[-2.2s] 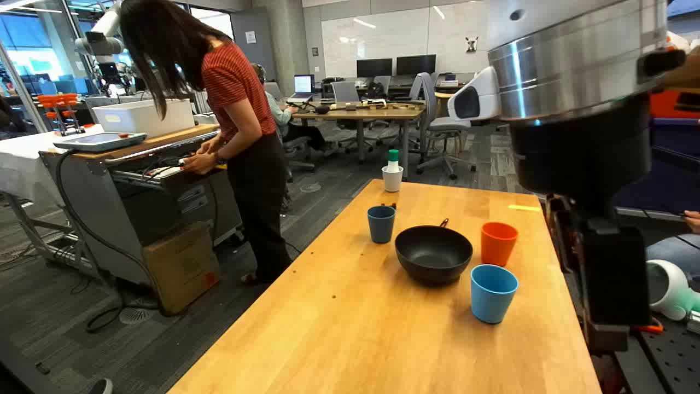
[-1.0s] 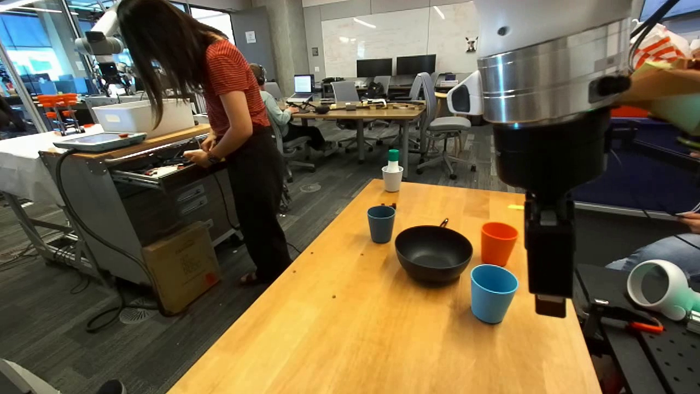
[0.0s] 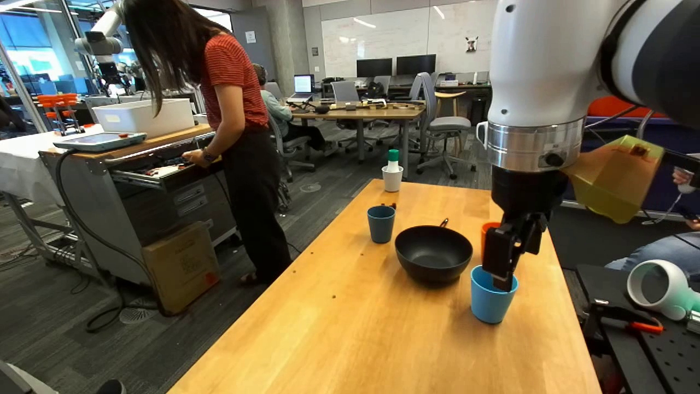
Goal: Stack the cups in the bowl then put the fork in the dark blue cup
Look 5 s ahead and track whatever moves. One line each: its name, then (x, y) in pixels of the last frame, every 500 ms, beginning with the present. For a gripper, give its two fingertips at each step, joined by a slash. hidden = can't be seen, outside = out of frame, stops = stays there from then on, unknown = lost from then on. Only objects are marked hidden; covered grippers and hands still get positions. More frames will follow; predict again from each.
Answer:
light blue cup: (493, 293) (493, 293) (493, 293) (493, 294) (490, 299) (476, 290) (463, 245) (464, 217) (459, 231) (449, 241) (445, 248)
gripper: (528, 252)/(502, 287) (519, 250)/(491, 277) (501, 266)/(471, 287) (491, 287)/(468, 303) (477, 302)/(471, 305) (462, 289)/(460, 290) (446, 233)/(444, 234) (453, 208)/(450, 208) (446, 227)/(444, 227) (436, 237)/(434, 237) (435, 244)/(429, 246)

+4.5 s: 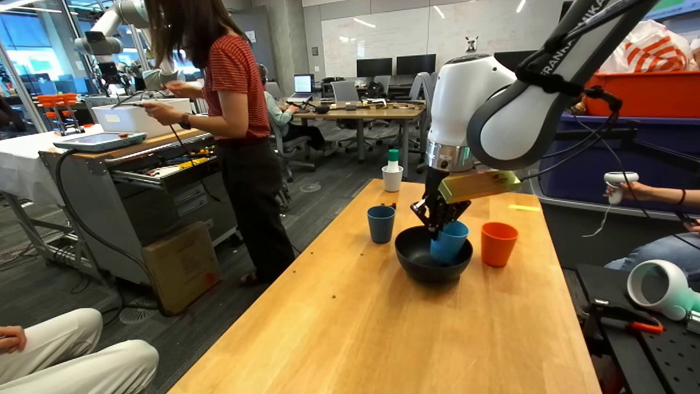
gripper: (436, 238)/(434, 238) (436, 244)/(428, 246) (444, 241)/(416, 247) (440, 225)/(404, 234) (478, 229)/(444, 244) (518, 228)/(487, 242) (531, 217)/(504, 230) (515, 207)/(490, 221) (507, 217)/(484, 233) (501, 235)/(491, 243) (496, 241)/(495, 242)

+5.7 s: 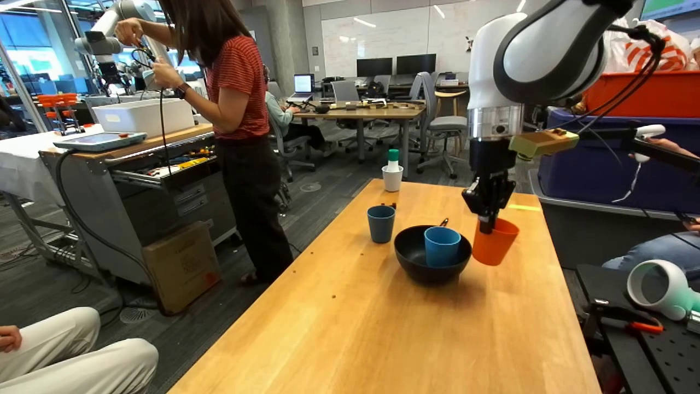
orange cup: (494, 242) (475, 230) (455, 218) (444, 226) (441, 238) stops
gripper: (488, 232)/(487, 233) (462, 194)/(460, 195) (447, 208)/(445, 209) (436, 219)/(434, 220) (438, 213)/(420, 219) (434, 192)/(401, 197) (443, 185)/(410, 187) (444, 201)/(412, 202) (427, 200)/(394, 201) (418, 203)/(386, 204) (411, 211)/(387, 212)

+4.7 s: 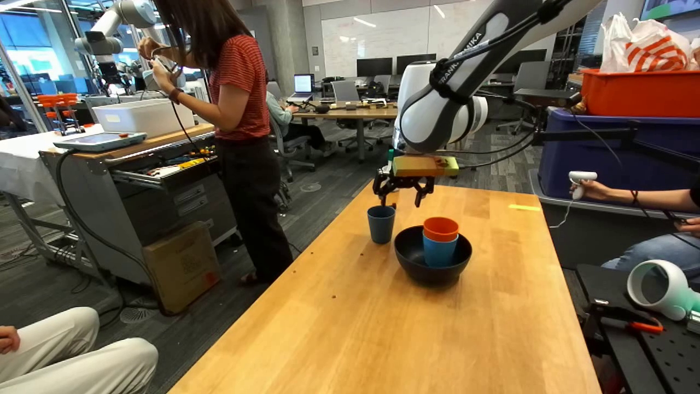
dark blue cup: (381, 223) (381, 223) (379, 225) (367, 218) (393, 202) (430, 186) (463, 175) (473, 179) (458, 194) (445, 207) (443, 212)
gripper: (416, 206)/(385, 207) (406, 215)/(390, 216) (396, 218)/(394, 218) (383, 209)/(381, 210) (396, 196)/(394, 197) (445, 168)/(443, 168) (479, 158)/(477, 159) (490, 164)/(488, 165) (473, 182)/(472, 183) (461, 198)/(459, 198) (461, 201)/(459, 201)

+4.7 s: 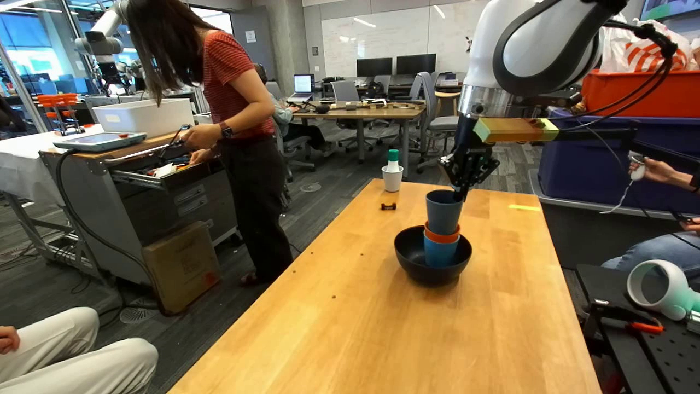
dark blue cup: (443, 212) (443, 218) (442, 229) stops
gripper: (460, 201)/(458, 201) (461, 201)/(459, 201) (462, 201)/(458, 201) (473, 198)/(451, 200) (476, 191)/(441, 194) (460, 192)/(427, 201) (463, 194)/(429, 203) (460, 192)/(425, 199) (454, 166)/(417, 163) (464, 151)/(429, 145) (461, 177)/(429, 168)

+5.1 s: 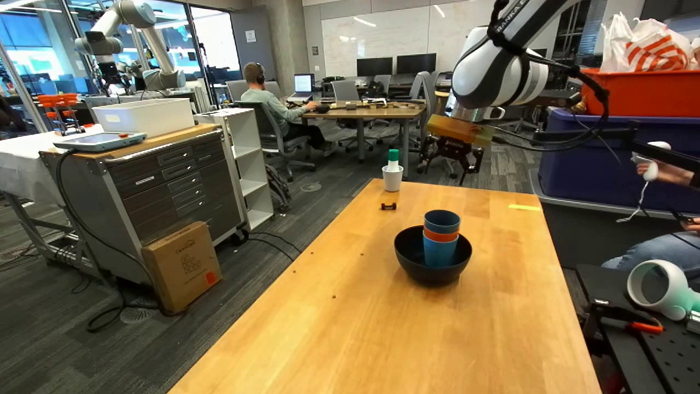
gripper: (460, 184)/(428, 175) (461, 198)/(428, 192) (464, 213)/(431, 209) (465, 221)/(432, 219) (464, 223)/(431, 221) (465, 227)/(432, 225) (463, 230)/(434, 229) (456, 234)/(439, 233) (449, 233)/(444, 233) (446, 222)/(441, 222) (440, 195)/(435, 194)

